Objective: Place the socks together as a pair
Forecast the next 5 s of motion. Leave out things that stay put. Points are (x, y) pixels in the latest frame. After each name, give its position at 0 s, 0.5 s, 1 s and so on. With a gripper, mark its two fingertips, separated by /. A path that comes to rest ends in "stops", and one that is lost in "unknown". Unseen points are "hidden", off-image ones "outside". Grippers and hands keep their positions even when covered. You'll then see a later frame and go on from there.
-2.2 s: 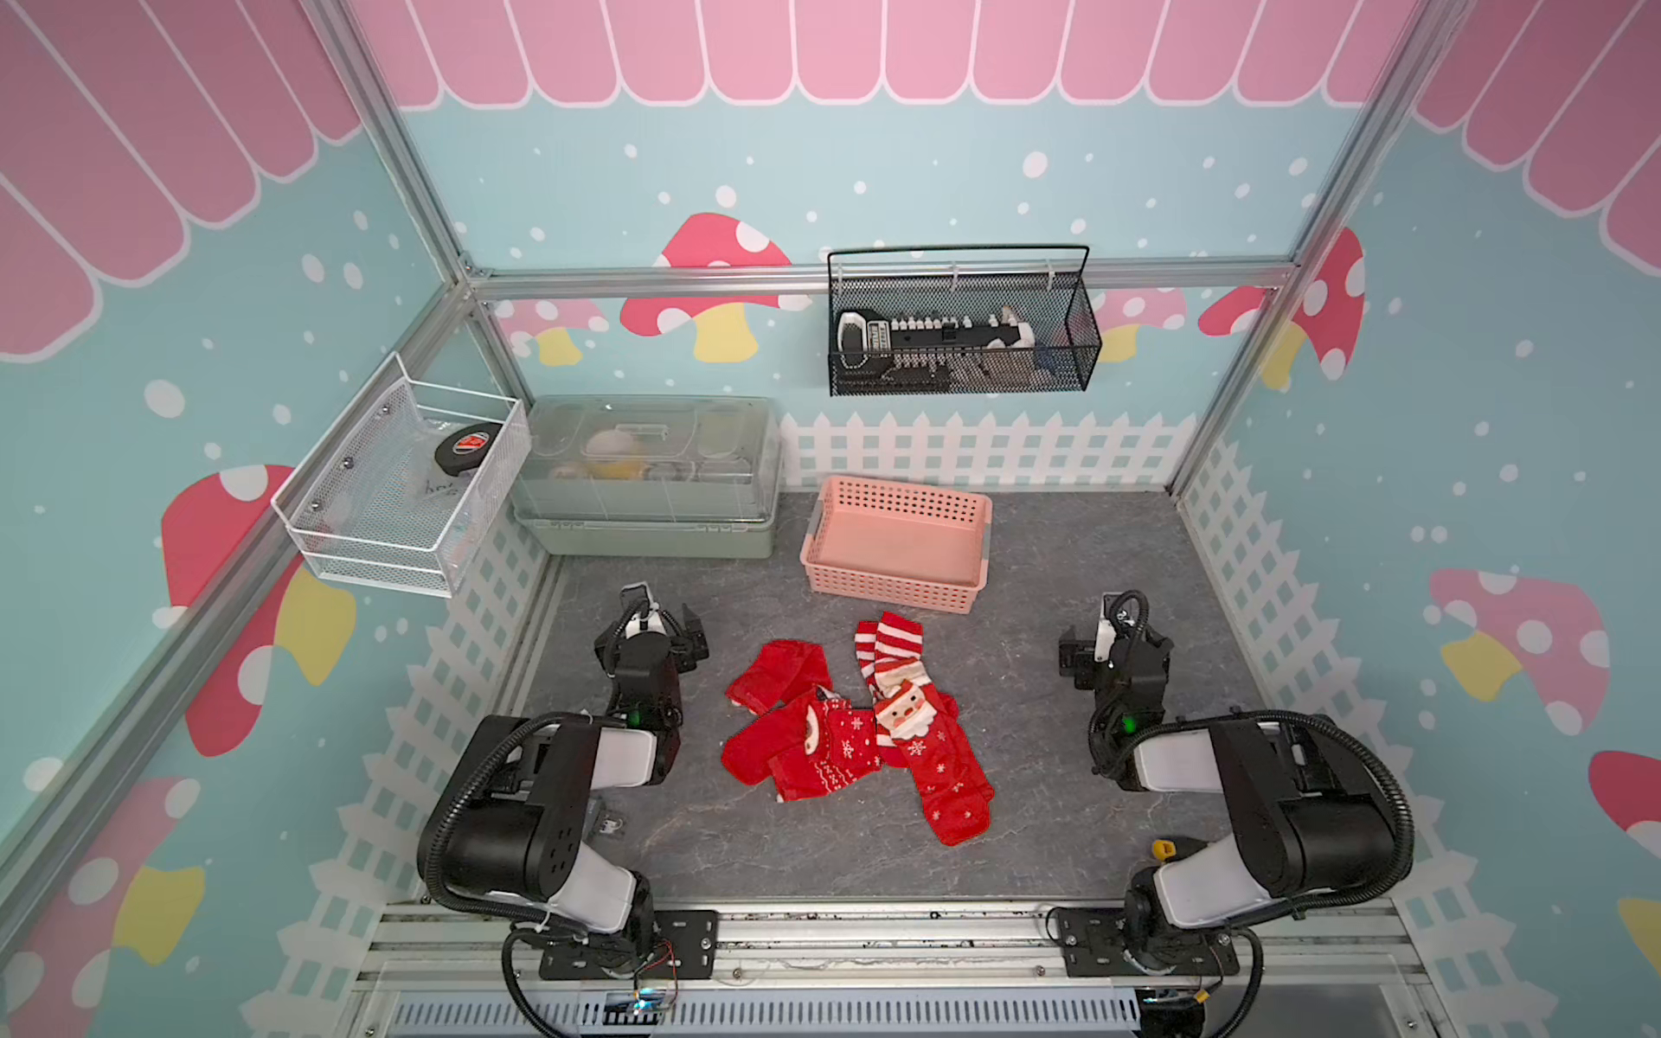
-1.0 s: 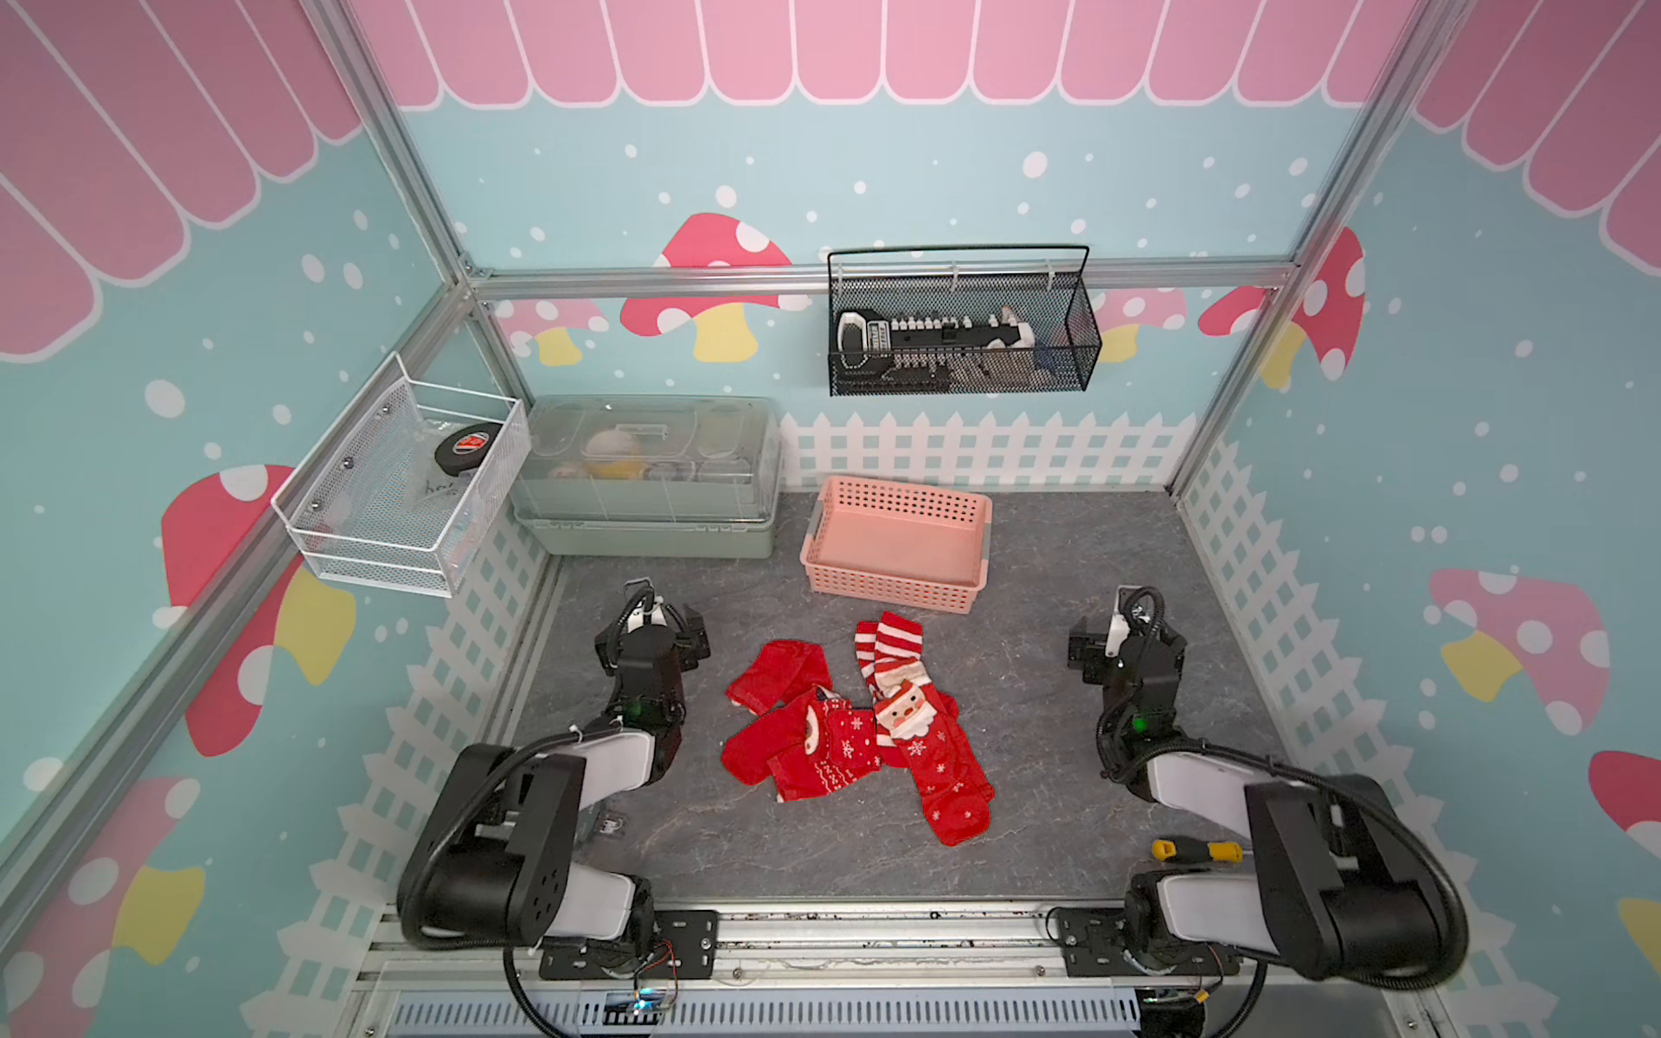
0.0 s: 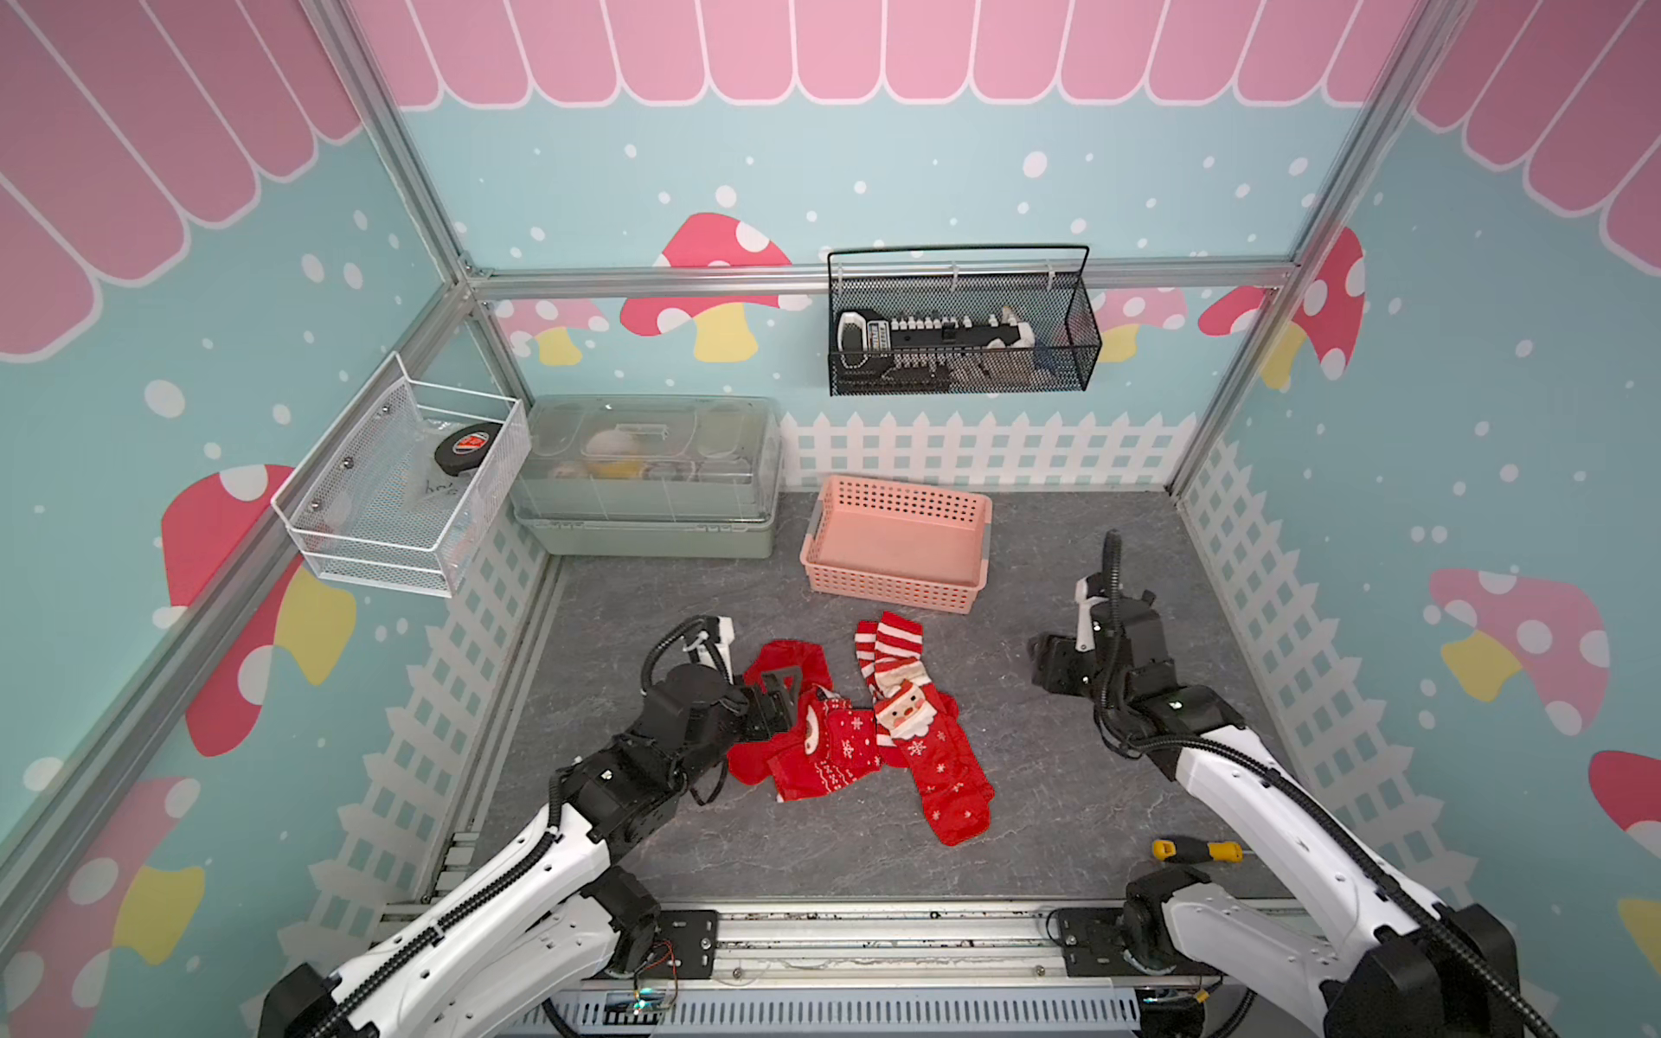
red Santa snowflake sock: (937, 760) (904, 746) (870, 731) (843, 719) (843, 719) (843, 719) (843, 719) (917, 755) (991, 791) hidden hidden
red Santa snowflake sock: (929, 745) (897, 730) (864, 715) (838, 703) stops
red and white striped socks: (893, 664) (858, 665) (822, 666) (794, 667) stops
red sock with white pattern: (828, 745) (798, 743) (769, 741) (745, 740) stops
mostly plain red sock: (773, 708) (745, 712) (716, 716) (693, 719) stops
robot's left gripper: (746, 679)/(797, 673) (756, 717)/(809, 709) (743, 730)/(794, 717) (735, 740)/(784, 723) (738, 744)/(782, 724) (741, 747)/(782, 726) (740, 746)/(781, 724) (740, 744)/(781, 721) (736, 724)/(779, 704) (743, 733)/(788, 715) (752, 739)/(797, 722)
robot's right gripper: (1032, 643)/(1074, 653) (949, 705)/(980, 709) (865, 692)/(893, 695) (842, 666)/(875, 668) (897, 753)/(924, 757) (899, 764)/(911, 769) (902, 773)/(912, 778) (907, 746)/(907, 746) (973, 677)/(973, 677) (953, 727)/(976, 727) (956, 834)/(986, 836)

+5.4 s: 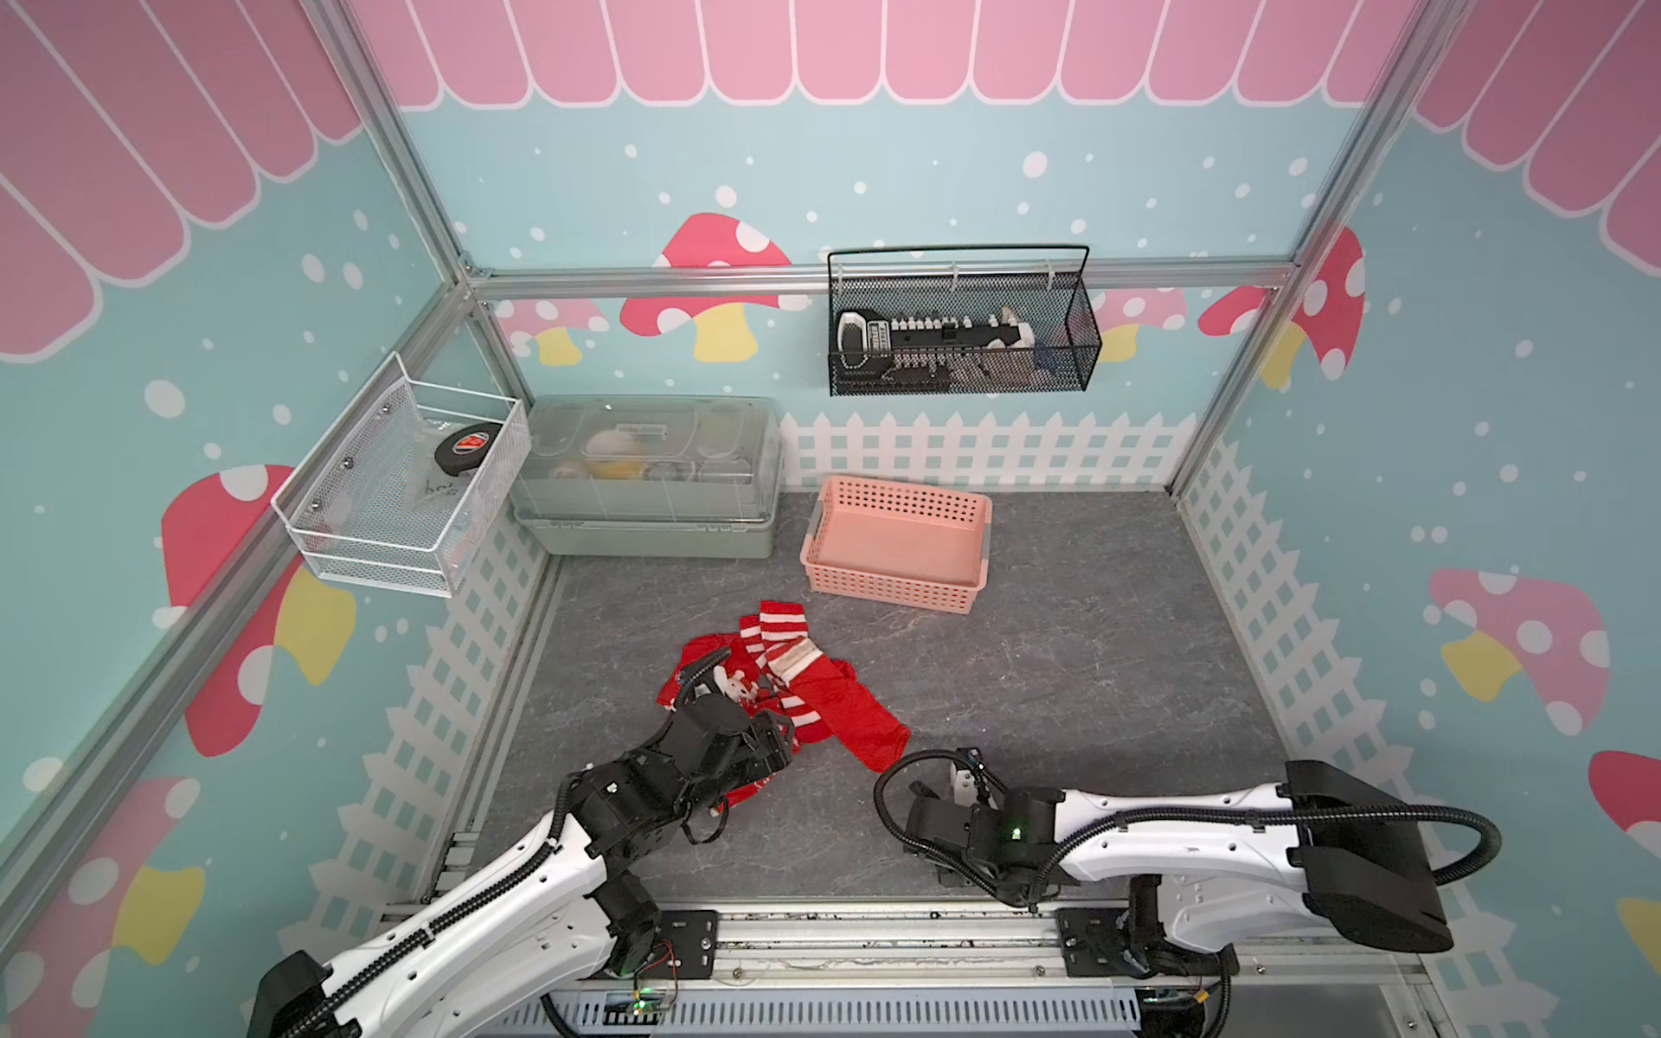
red Santa snowflake sock: hidden hidden (890, 781) (911, 776) (937, 794) stops
robot's left gripper: (745, 743)/(790, 726) (737, 750)/(783, 732) (710, 750)/(756, 732) (718, 734)/(764, 718) (785, 756)/(827, 748) (840, 789)/(868, 787) (854, 787)/(874, 785) (854, 789)/(854, 789) (842, 793)/(842, 793) (801, 741)/(843, 734) (735, 733)/(777, 718)
robot's right gripper: (950, 852)/(975, 854) (961, 853)/(962, 853) (879, 758)/(879, 758) (989, 800)/(1005, 806) (1015, 780)/(1052, 794) (990, 775)/(1007, 780) (995, 788)/(1010, 794) (994, 787)/(1009, 793) (989, 783)/(1007, 791) (944, 708)/(970, 715) (841, 656)/(866, 659)

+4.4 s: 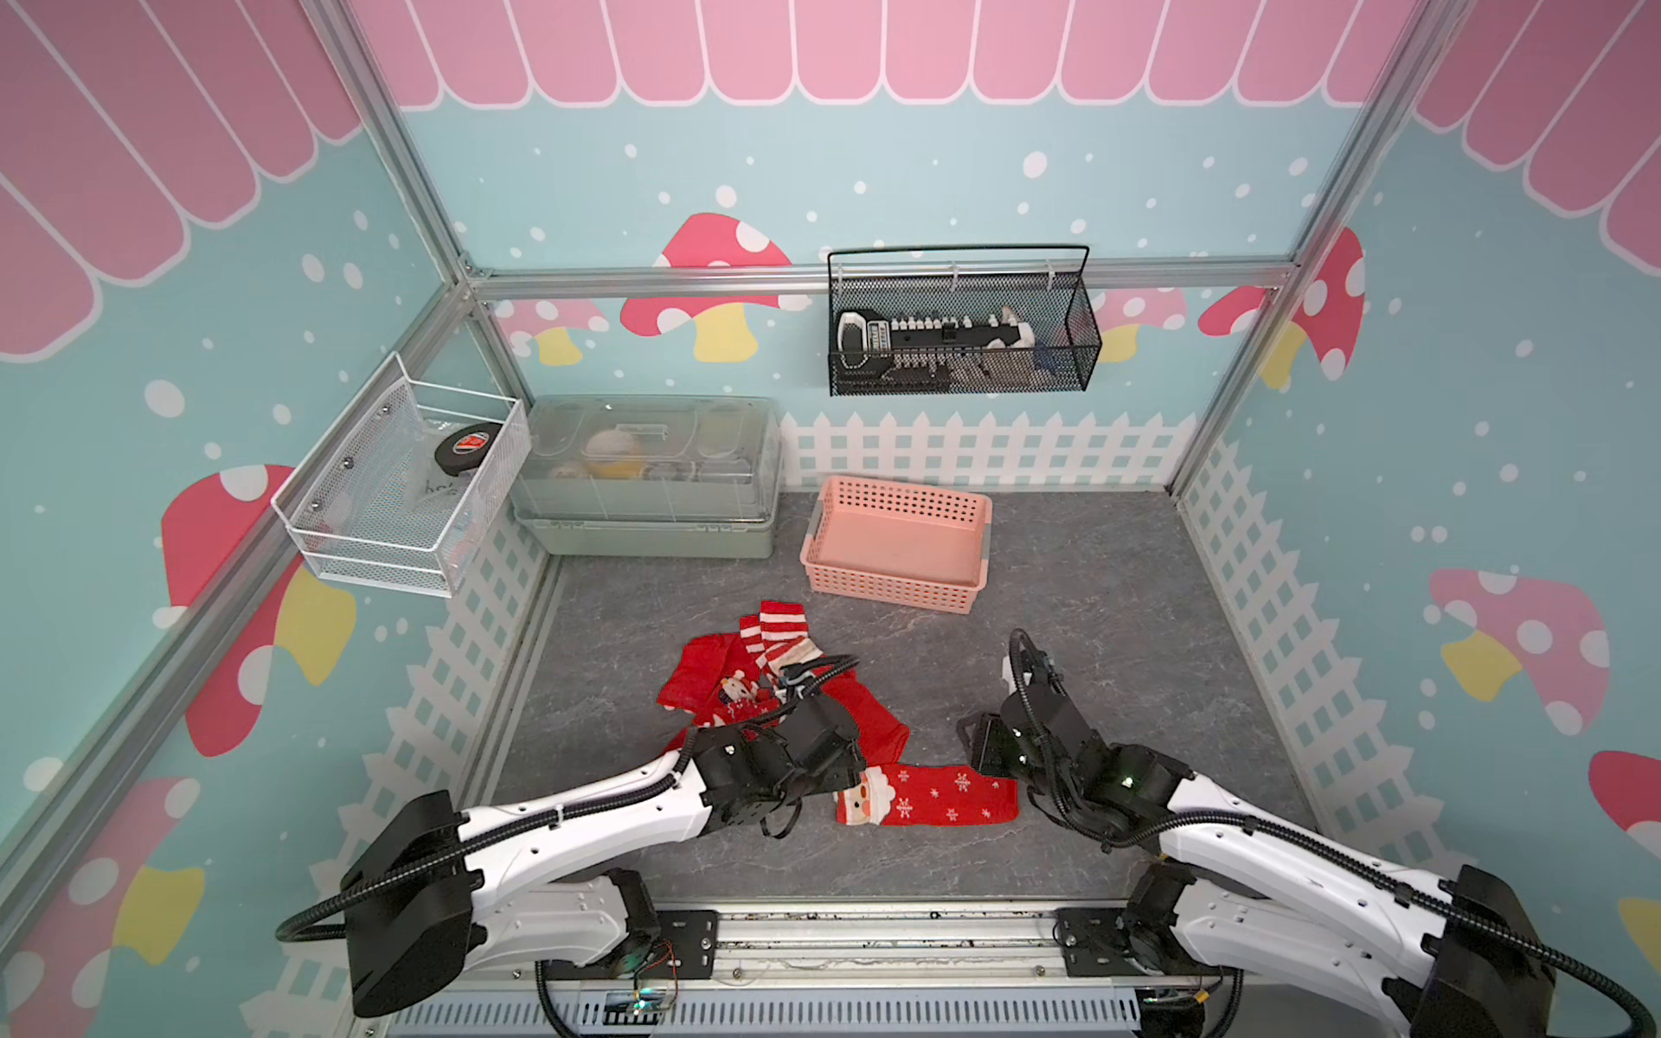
red Santa snowflake sock: (838, 703) (838, 703) (838, 703) (838, 703) (838, 701) (828, 626) (864, 602) (895, 607) (905, 633) (914, 659) (920, 666)
robot's left gripper: (814, 756)/(856, 750) (743, 729)/(786, 715) (733, 740)/(776, 725) (732, 744)/(775, 729) (734, 738)/(775, 723) (732, 718)/(770, 702) (731, 675)/(761, 652) (773, 656)/(804, 618) (809, 659)/(840, 598) (851, 643)/(870, 595) (866, 631)/(881, 591)
robot's right gripper: (960, 724)/(985, 731) (861, 671)/(886, 675) (805, 630)/(828, 632) (800, 647)/(819, 649) (804, 647)/(805, 647) (800, 584)/(800, 584) (851, 567)/(851, 567) (892, 579)/(893, 578) (904, 604)/(904, 604) (891, 614)/(892, 614) (888, 624)/(889, 624)

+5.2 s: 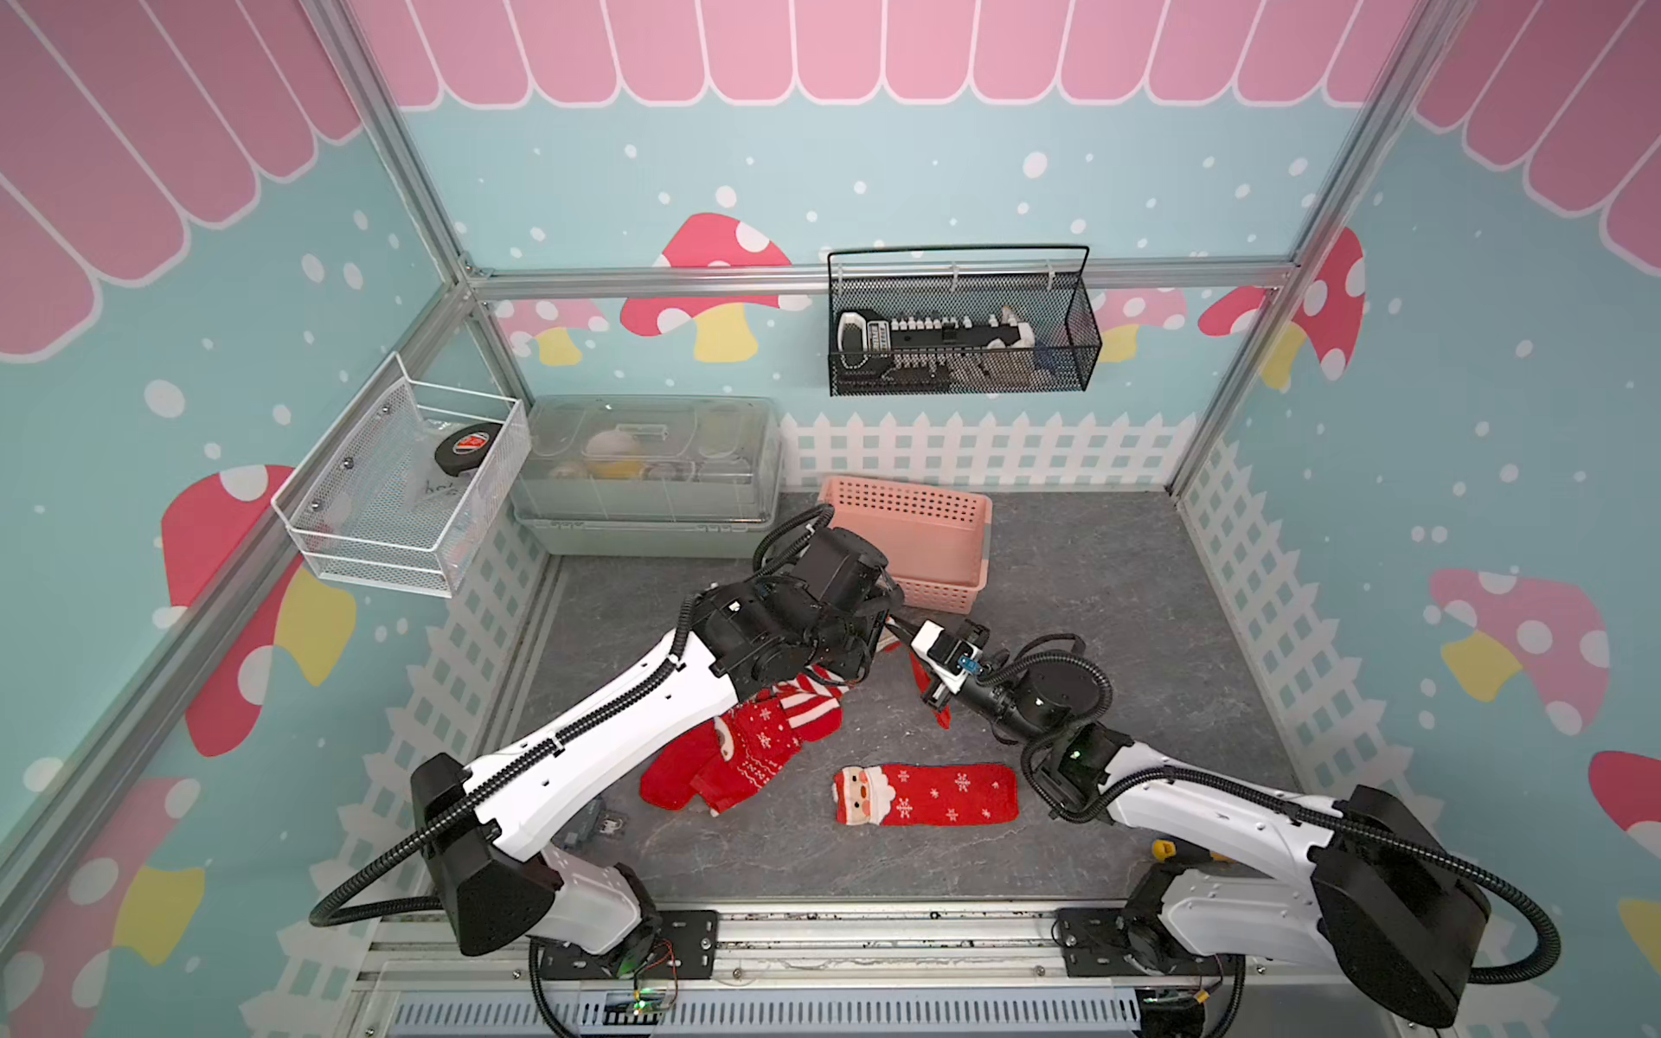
red Santa snowflake sock: (921, 667) (893, 688) (892, 672) (950, 680) (869, 711) (867, 711) (865, 711) (864, 711) (864, 711) (899, 728) (922, 758)
robot's left gripper: (873, 628)/(882, 602) (874, 613)/(874, 613) (892, 581)/(892, 580) (901, 632)/(901, 632) (837, 669)/(840, 667) (798, 691)/(818, 678) (772, 703)/(793, 691) (782, 700)/(800, 692) (793, 700)/(797, 699) (820, 697)/(820, 697) (854, 760)/(854, 760)
robot's right gripper: (889, 625)/(889, 624) (883, 680)/(916, 626) (955, 649)/(1011, 631) (999, 670)/(1058, 679) (965, 711)/(1003, 717) (933, 715)/(967, 721) (925, 707)/(955, 714) (926, 705)/(945, 709) (926, 704)/(933, 706) (951, 694)/(951, 694) (1005, 755)/(1005, 755)

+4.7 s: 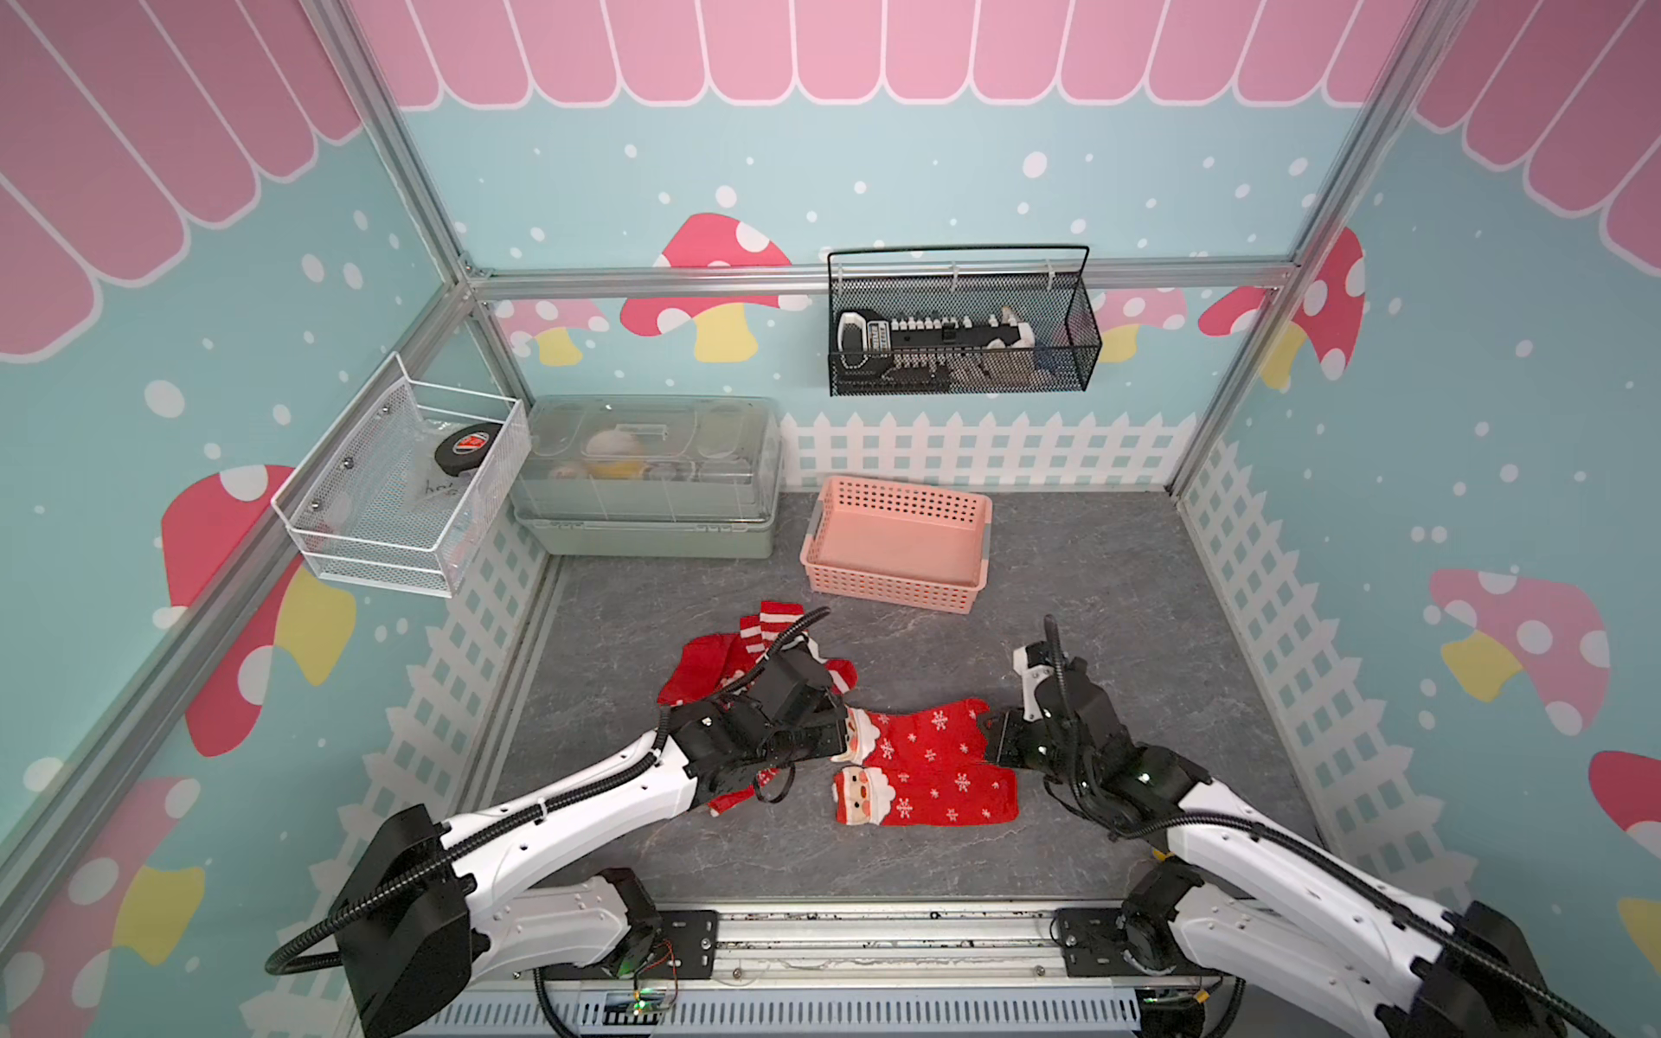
red Santa snowflake sock: (927, 794) (927, 794) (927, 794) (927, 794) (927, 794) (927, 794) (927, 794) (930, 780) (929, 738) (913, 673) (898, 606)
red Santa snowflake sock: (916, 737) (926, 773) (932, 791) (932, 791) (932, 791) (932, 791) (932, 793) (932, 779) (929, 735) (913, 671) (898, 603)
robot's left gripper: (840, 721)/(841, 721) (852, 774)/(852, 774) (856, 782)/(856, 782) (854, 785)/(854, 785) (830, 785)/(859, 782) (830, 791)/(864, 787) (842, 795)/(859, 793) (855, 784)/(855, 784) (853, 739)/(853, 739) (834, 669)/(835, 669) (834, 585)/(834, 585)
robot's right gripper: (979, 721)/(979, 721) (1005, 767)/(1005, 767) (1000, 769)/(1001, 769) (1005, 774)/(1006, 774) (1002, 777)/(1022, 784) (996, 783)/(1019, 792) (997, 782)/(1005, 786) (1001, 771)/(1001, 772) (1002, 715)/(1002, 716) (987, 658)/(988, 658) (946, 589)/(947, 589)

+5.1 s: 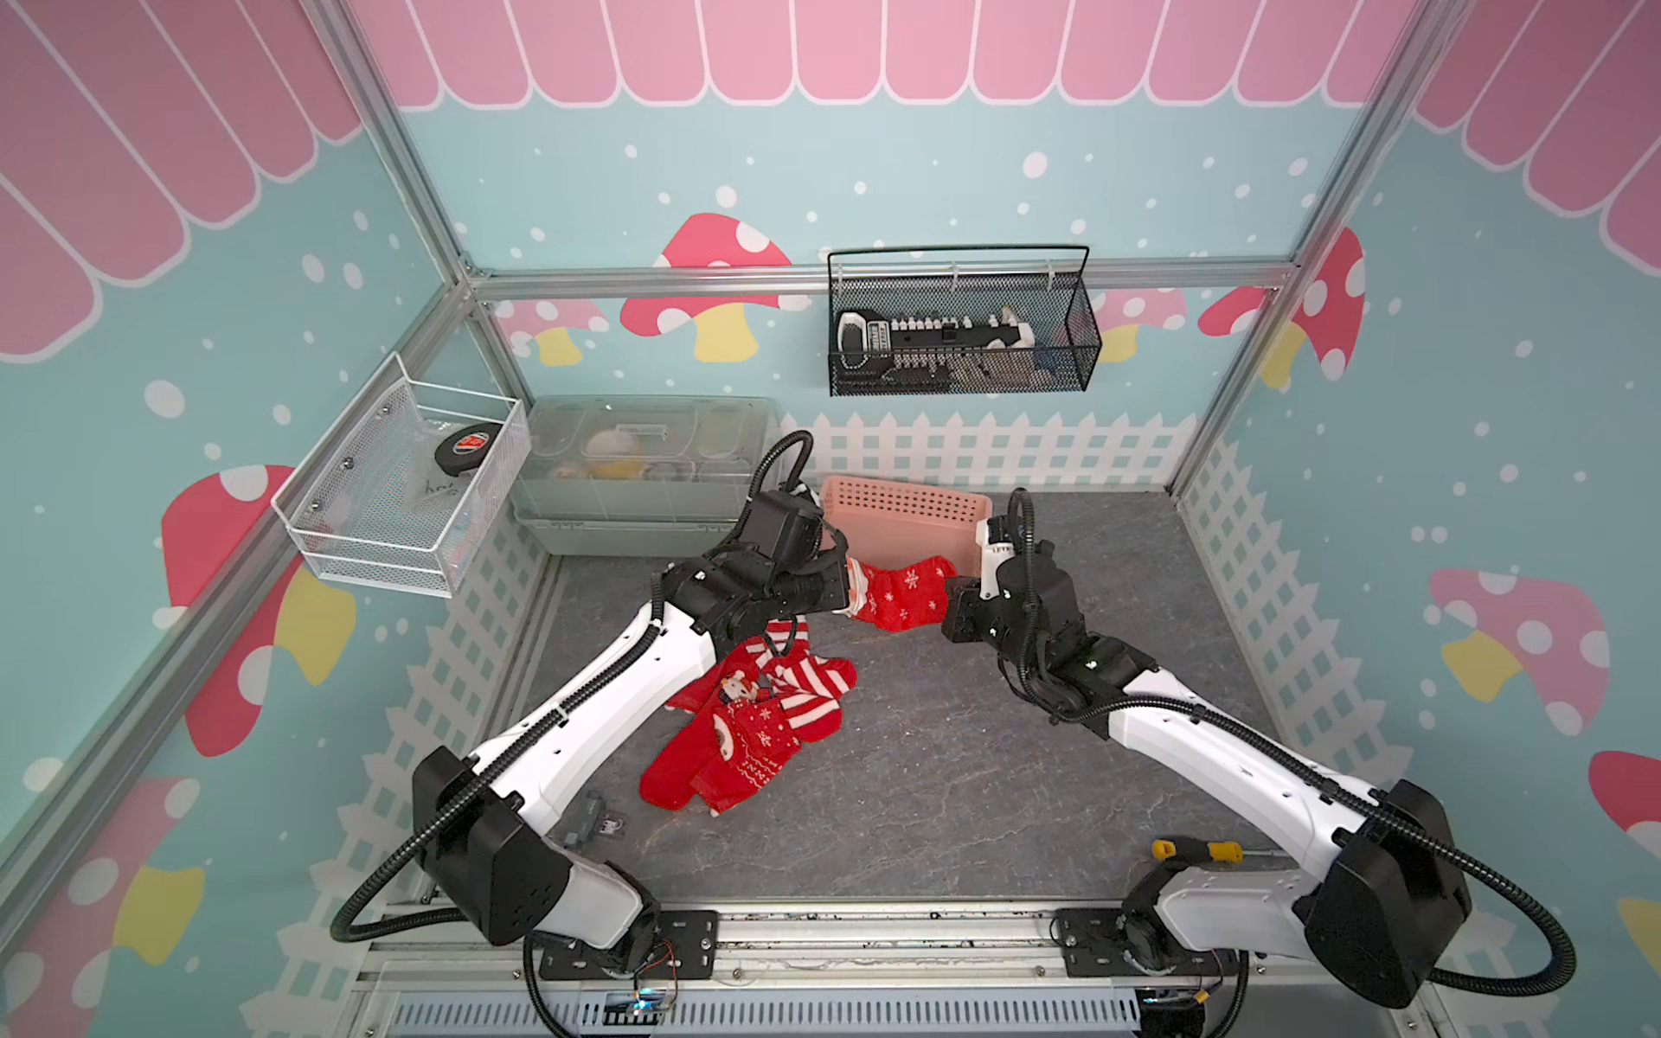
red Santa snowflake sock: (895, 597) (924, 553) (918, 540) (911, 538) (904, 554) stops
red Santa snowflake sock: (895, 594) (924, 550) (918, 538) (911, 535) (904, 552) stops
robot's left gripper: (837, 576)/(837, 576) (873, 524)/(874, 524) (889, 495)/(889, 495) (858, 498)/(858, 498) (848, 511)/(864, 511) (852, 488)/(896, 488) (833, 534)/(882, 535) (747, 665)/(799, 670) (714, 658)/(768, 661) (696, 658)/(751, 659) (694, 665)/(748, 666)
robot's right gripper: (948, 584)/(949, 584) (968, 547)/(968, 547) (974, 527)/(974, 527) (957, 539)/(957, 539) (947, 539)/(958, 542) (954, 510)/(982, 518) (972, 574)/(1001, 581) (960, 609)/(988, 614) (909, 607)/(940, 610) (857, 611)/(886, 612) (826, 646)/(855, 644)

